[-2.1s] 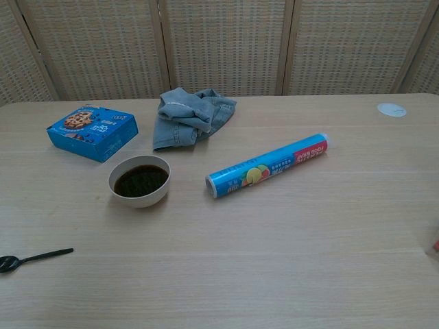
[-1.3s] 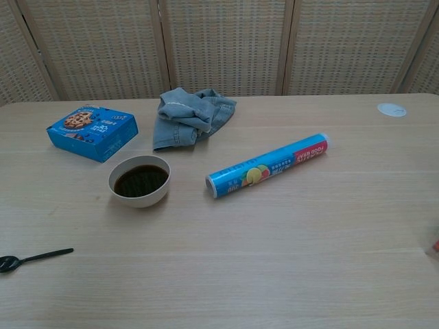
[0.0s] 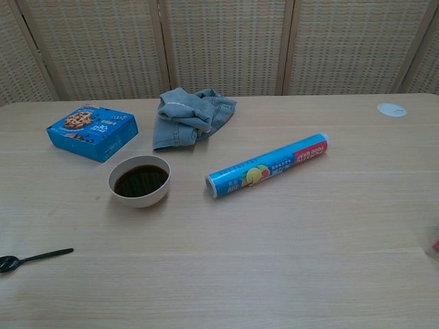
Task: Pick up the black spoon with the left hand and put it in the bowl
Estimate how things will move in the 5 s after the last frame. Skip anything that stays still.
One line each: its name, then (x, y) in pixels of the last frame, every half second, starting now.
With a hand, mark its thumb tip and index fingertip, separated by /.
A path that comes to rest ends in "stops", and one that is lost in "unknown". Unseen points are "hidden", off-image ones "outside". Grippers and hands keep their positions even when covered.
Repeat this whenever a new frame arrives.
black plastic spoon: (32, 258) (33, 256) (52, 237) (69, 219) (69, 219) (72, 221) (82, 225) (86, 230) (86, 230) (82, 229) (76, 226)
left robot hand: outside (0, 302)/(11, 271) (0, 271)/(31, 243) (5, 242)/(50, 214) (13, 232)/(54, 207) (25, 227)/(62, 204) (44, 228)/(83, 204) (42, 241)/(88, 215) (42, 265)/(91, 238) (31, 265)/(80, 238) (14, 247)/(61, 221)

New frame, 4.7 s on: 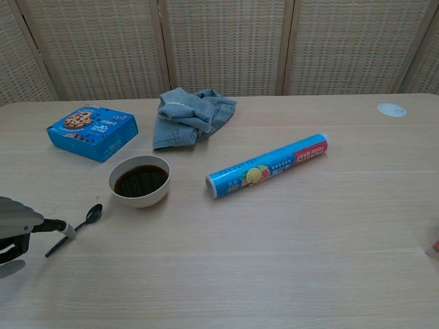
black plastic spoon: (78, 228) (75, 225) (75, 225) (75, 224) (74, 220) (74, 219) (74, 219) (75, 216) stops
left robot hand: (25, 263)/(74, 236) (5, 234)/(50, 208) (10, 252)/(58, 226) (13, 265)/(63, 237) (5, 246)/(51, 220) (5, 242)/(51, 215) (9, 251)/(55, 224) (11, 245)/(55, 219) (18, 215)/(53, 183) (19, 205)/(39, 176) (27, 209)/(36, 190)

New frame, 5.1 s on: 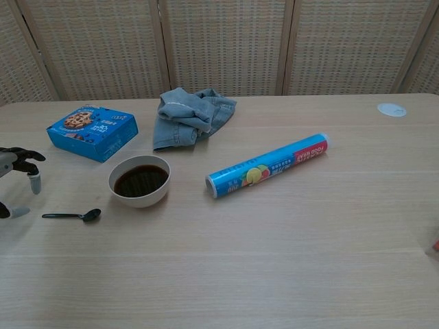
black plastic spoon: (75, 216) (75, 216) (75, 216) (75, 216) (75, 216) (75, 215) (72, 210) (69, 191) (80, 166) (105, 156) (126, 167)
left robot hand: (30, 210)/(36, 193) (42, 212)/(49, 200) (50, 215)/(56, 205) (52, 219)/(57, 210) (53, 219)/(56, 213) (53, 219)/(54, 215) (50, 211)/(50, 207) (47, 187)/(48, 183) (59, 154)/(61, 150) (89, 138)/(92, 133) (115, 150)/(119, 146)

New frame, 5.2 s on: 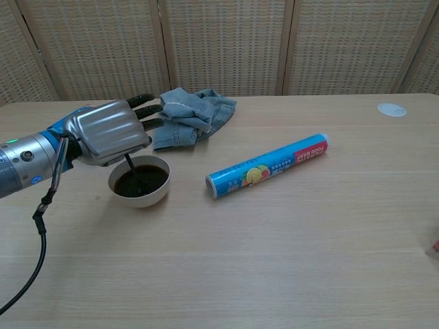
black plastic spoon: (134, 171) (144, 166) (123, 168) (138, 172) (141, 170) (135, 168) (143, 172) (135, 168) (135, 173) (143, 172) (147, 171)
left robot hand: (126, 155)/(130, 151) (134, 148)/(139, 144) (113, 151)/(118, 146) (130, 155)/(135, 150) (132, 153)/(138, 149) (125, 152)/(129, 149) (135, 157)/(140, 153) (125, 152)/(130, 148) (126, 159)/(131, 155) (130, 156)/(143, 146) (104, 149)/(145, 110)

